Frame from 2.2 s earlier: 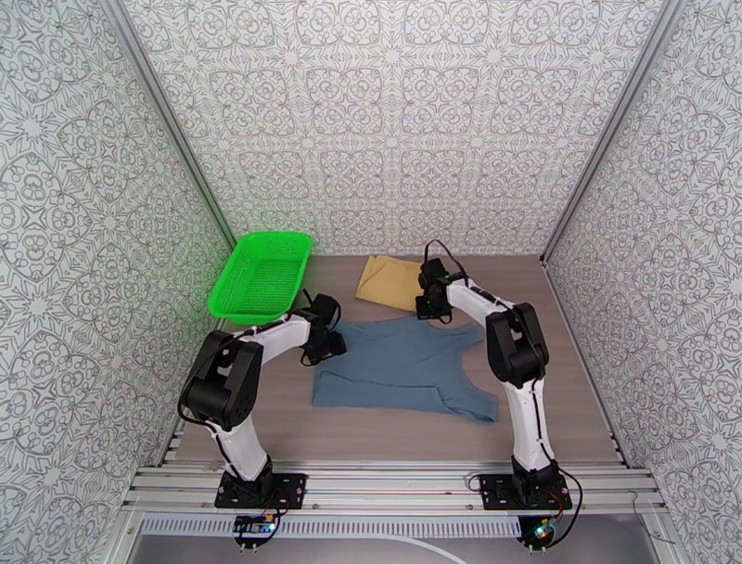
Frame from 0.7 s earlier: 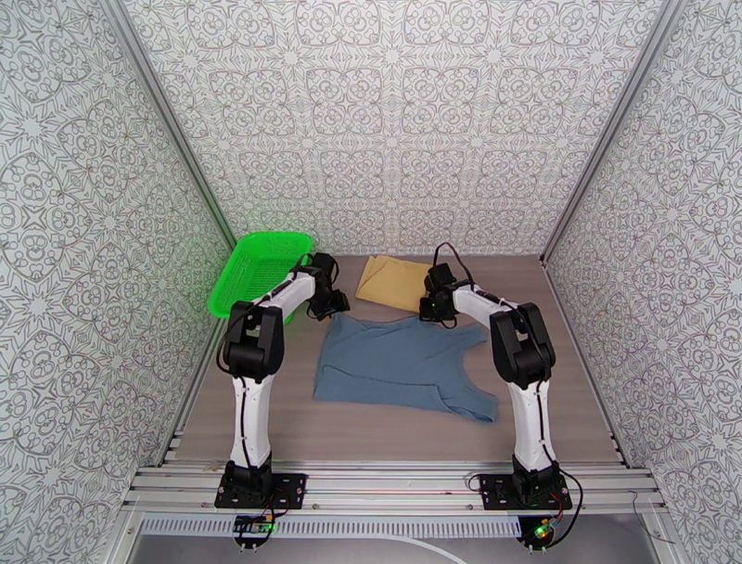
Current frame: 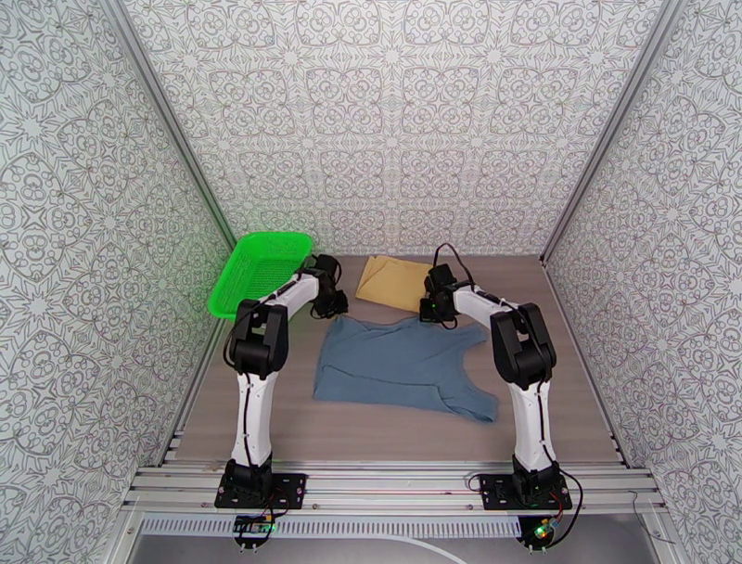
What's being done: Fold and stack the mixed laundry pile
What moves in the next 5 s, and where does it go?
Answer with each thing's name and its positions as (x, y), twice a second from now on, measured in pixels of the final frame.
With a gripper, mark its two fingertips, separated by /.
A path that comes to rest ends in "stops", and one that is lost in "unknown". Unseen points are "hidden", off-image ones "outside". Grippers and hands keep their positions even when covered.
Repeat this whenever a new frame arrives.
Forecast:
left gripper: (341, 313)/(336, 318) (334, 311)/(331, 314) (336, 307)/(332, 311) (340, 303)/(334, 309) (343, 305)/(334, 312) (345, 309)/(336, 316) (345, 312)/(342, 315) (342, 315)/(340, 317) (339, 314)/(337, 316) (338, 324)/(336, 327) (337, 343)/(335, 347)
right gripper: (424, 319)/(427, 323) (427, 319)/(430, 323) (427, 317)/(430, 321) (426, 314)/(430, 319) (424, 313)/(429, 320) (423, 314)/(428, 320) (427, 317)/(430, 320) (430, 319)/(433, 321) (431, 321)/(434, 324) (431, 334)/(433, 337) (429, 348)/(432, 352)

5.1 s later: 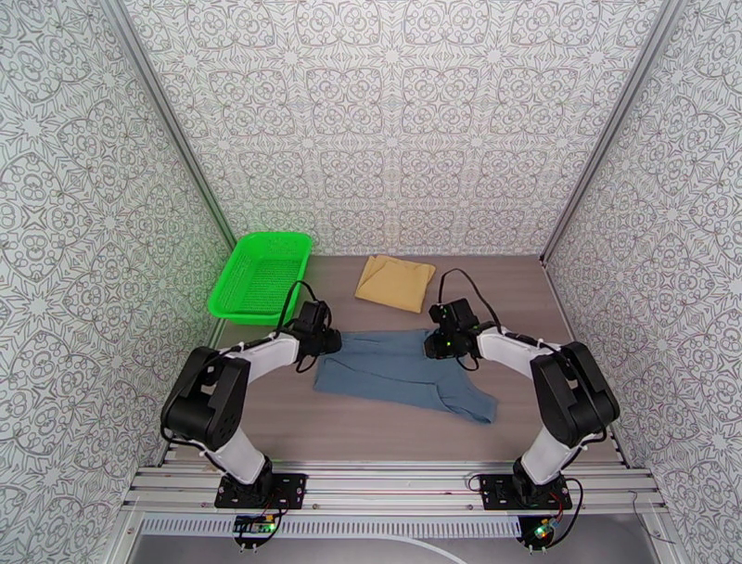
blue tank top: (402, 370) (402, 370) (402, 370) (402, 370) (402, 370) (403, 370) (407, 369) (432, 360) stops
left gripper: (337, 346)/(335, 349) (338, 329)/(334, 333) (343, 340)/(339, 343) (333, 337)/(329, 342) (310, 325)/(306, 333) (288, 331)/(283, 339) (299, 334)/(294, 342) (308, 339)/(303, 347) (345, 337)/(337, 346) (362, 337)/(348, 346) (359, 338)/(351, 346)
right gripper: (429, 350)/(431, 354) (430, 340)/(432, 343) (430, 349)/(433, 353) (409, 356)/(414, 362) (365, 373)/(370, 382) (376, 382)/(381, 388) (419, 375)/(422, 378) (445, 364)/(448, 367) (446, 351)/(451, 357) (422, 349)/(426, 358) (375, 373)/(380, 382)

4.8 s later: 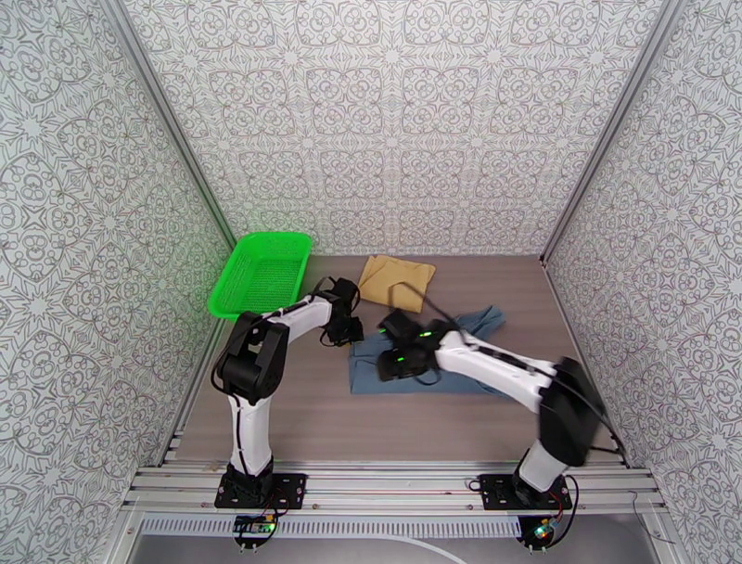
blue tank top: (437, 359) (437, 359) (437, 359) (437, 359) (437, 359) (437, 359) (440, 359) (447, 359) stops
left gripper: (359, 338)/(350, 346) (359, 339)/(351, 345) (358, 339)/(353, 344) (357, 340)/(354, 344) (357, 342)/(354, 345) (357, 343)/(355, 345) (363, 339)/(360, 342) (392, 330)/(390, 333) (416, 330)/(414, 333) (423, 337)/(420, 339) (423, 337)/(419, 340)
right gripper: (379, 370)/(384, 379) (368, 378)/(373, 387) (357, 387)/(362, 395) (348, 394)/(354, 402) (348, 396)/(353, 402) (349, 397)/(353, 403) (354, 397)/(357, 401) (381, 393)/(385, 396) (414, 393)/(418, 396) (425, 397)/(429, 401) (425, 397)/(431, 402)

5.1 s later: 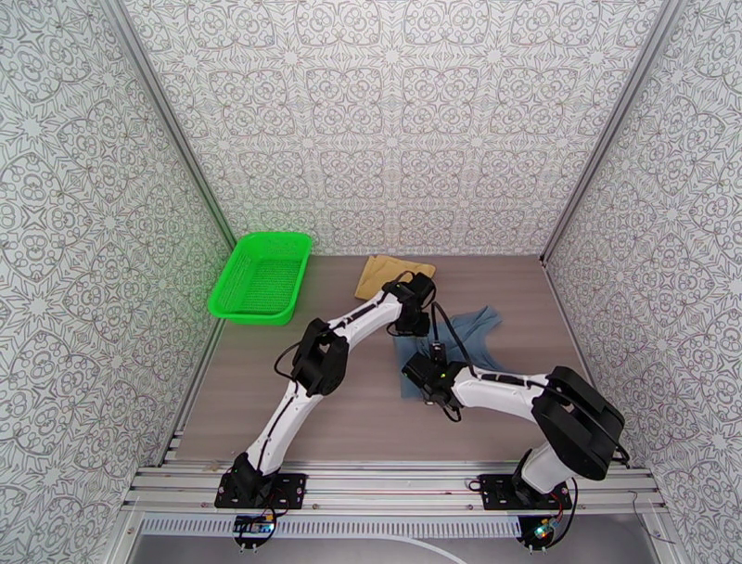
blue tank top: (452, 360) (452, 360) (452, 360) (452, 360) (436, 366) (419, 370) stops
left gripper: (423, 337)/(419, 340) (432, 318)/(427, 325) (405, 332)/(398, 338) (396, 334)/(391, 339) (380, 338)/(378, 341) (359, 344)/(354, 349) (379, 338)/(373, 345) (424, 324)/(418, 333) (470, 310)/(464, 321) (467, 326)/(461, 334) (464, 334)/(460, 339)
right gripper: (425, 397)/(431, 402) (422, 378)/(429, 386) (401, 383)/(407, 392) (396, 387)/(400, 392) (380, 394)/(384, 398) (359, 399)/(363, 405) (379, 395)/(383, 403) (425, 387)/(429, 397) (471, 378)/(475, 390) (471, 382)/(476, 393) (471, 386)/(477, 397)

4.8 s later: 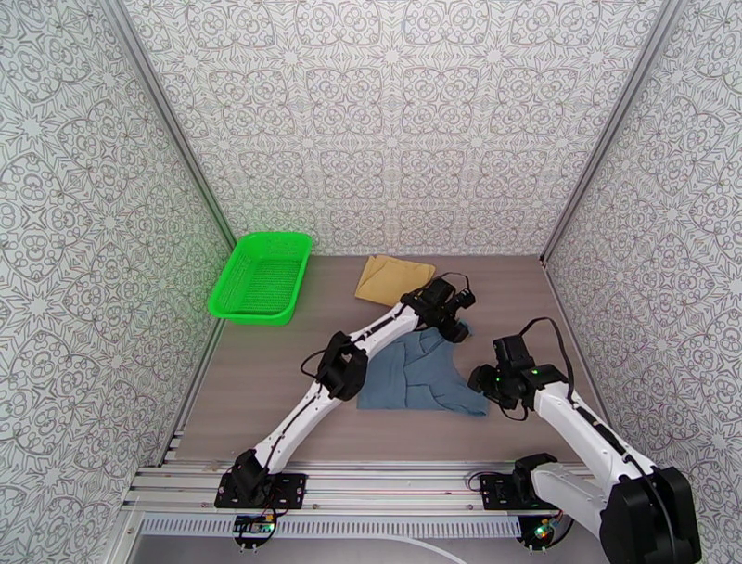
left gripper: (466, 334)/(460, 340) (461, 333)/(459, 337) (465, 334)/(463, 337) (468, 325)/(466, 328) (446, 310)/(444, 314) (427, 305)/(425, 309) (412, 312)/(411, 316) (394, 327)/(394, 332) (383, 330)/(388, 337) (369, 330)/(382, 341) (353, 316)/(377, 333)
right gripper: (471, 383)/(477, 395) (472, 391)/(479, 400) (477, 399)/(481, 404) (484, 370)/(487, 374) (472, 363)/(474, 367) (447, 375)/(449, 379) (422, 387)/(424, 391) (401, 396)/(403, 400) (387, 397)/(390, 403) (373, 395)/(377, 404) (387, 336)/(391, 347)

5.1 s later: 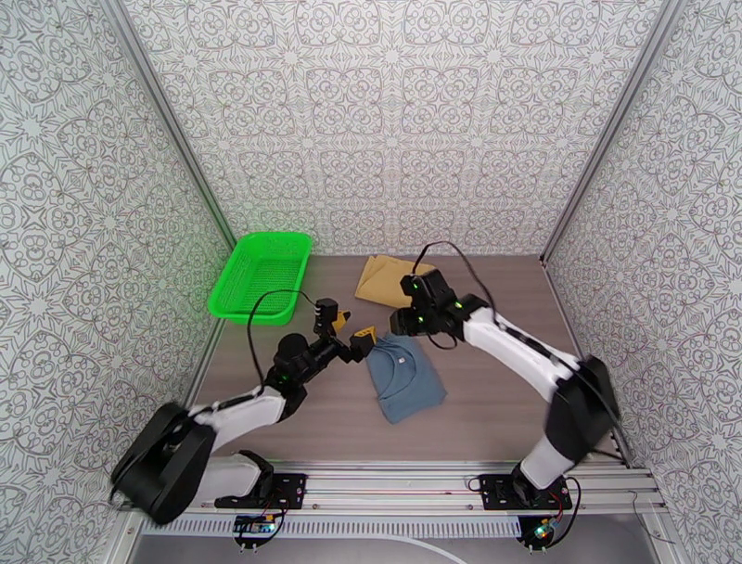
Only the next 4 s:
left gripper: (350, 313)/(376, 331) (340, 320)/(364, 335) (337, 324)/(361, 341) (354, 336)/(373, 353) (374, 350)/(383, 367) (392, 348)/(396, 362) (409, 334)/(411, 345) (404, 309)/(410, 320) (400, 338)/(408, 353)
right gripper: (391, 321)/(395, 333) (372, 325)/(377, 334) (373, 347)/(377, 353) (387, 331)/(392, 341) (412, 352)/(416, 362) (423, 368)/(425, 378) (422, 371)/(419, 383) (426, 353)/(427, 365) (425, 341)/(431, 351)

